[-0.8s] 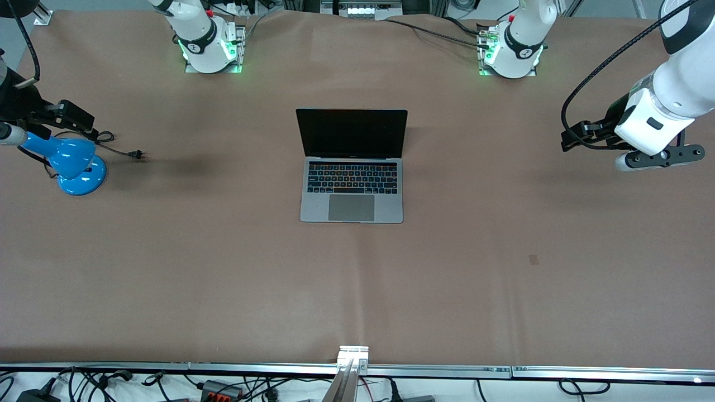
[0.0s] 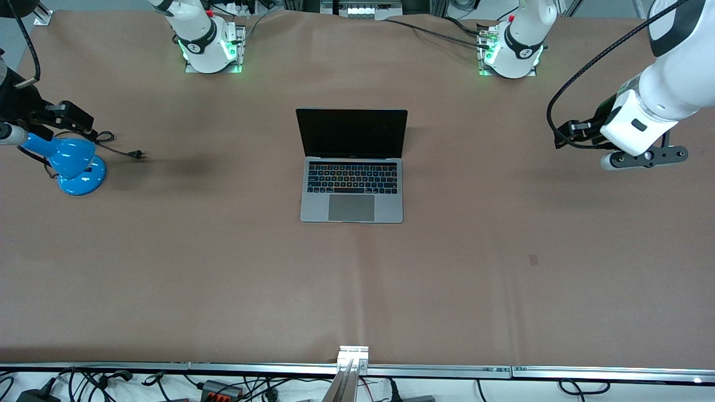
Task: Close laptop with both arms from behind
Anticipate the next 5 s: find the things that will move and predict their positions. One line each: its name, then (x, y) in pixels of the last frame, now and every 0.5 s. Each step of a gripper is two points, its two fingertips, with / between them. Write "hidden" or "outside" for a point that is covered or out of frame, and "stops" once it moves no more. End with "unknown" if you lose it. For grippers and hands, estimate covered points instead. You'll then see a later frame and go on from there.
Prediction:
silver laptop: (352, 165) (352, 165) (352, 165) (352, 165) (352, 165) (352, 165) (352, 167) (352, 179) (352, 189) stops
robot's left gripper: (557, 144)/(593, 141) (566, 137)/(571, 136) (507, 123)/(507, 123) (442, 107)/(442, 107) (401, 88)/(401, 88) (392, 97)/(392, 97) (390, 113)/(391, 113) (392, 139)/(392, 139) (394, 172)/(394, 172) (394, 188)/(394, 188) (394, 194)/(394, 194)
robot's right gripper: (52, 137)/(93, 138) (75, 139)/(84, 139) (123, 123)/(124, 123) (218, 117)/(219, 117) (276, 102)/(276, 102) (320, 85)/(320, 85) (322, 107)/(323, 107) (312, 133)/(312, 133) (309, 161)/(309, 161) (305, 189)/(305, 189) (311, 201)/(311, 201)

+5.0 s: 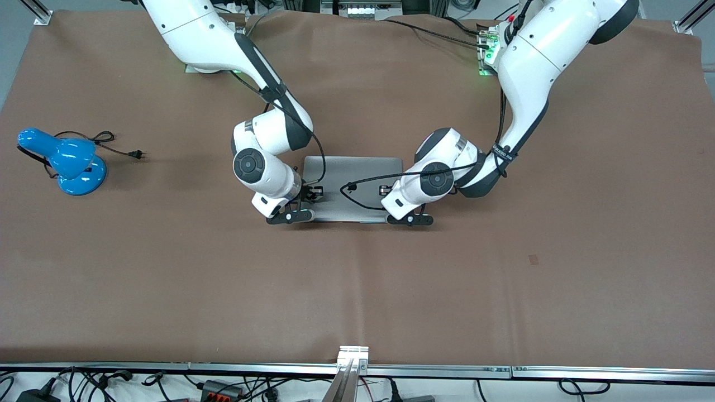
robot's left gripper: (394, 194)/(394, 194) (400, 196)/(401, 196) (446, 184)/(447, 184) (506, 173)/(511, 173) (574, 141)/(599, 142) (575, 148)/(619, 150) (574, 145)/(618, 146) stops
robot's right gripper: (311, 201)/(311, 201) (314, 200)/(314, 200) (306, 205)/(307, 205) (237, 204)/(238, 204) (174, 204)/(188, 202) (119, 207)/(160, 205) (69, 210)/(110, 210) (38, 201)/(81, 200) (48, 166)/(91, 166) (45, 139)/(89, 139) (46, 137)/(90, 137)

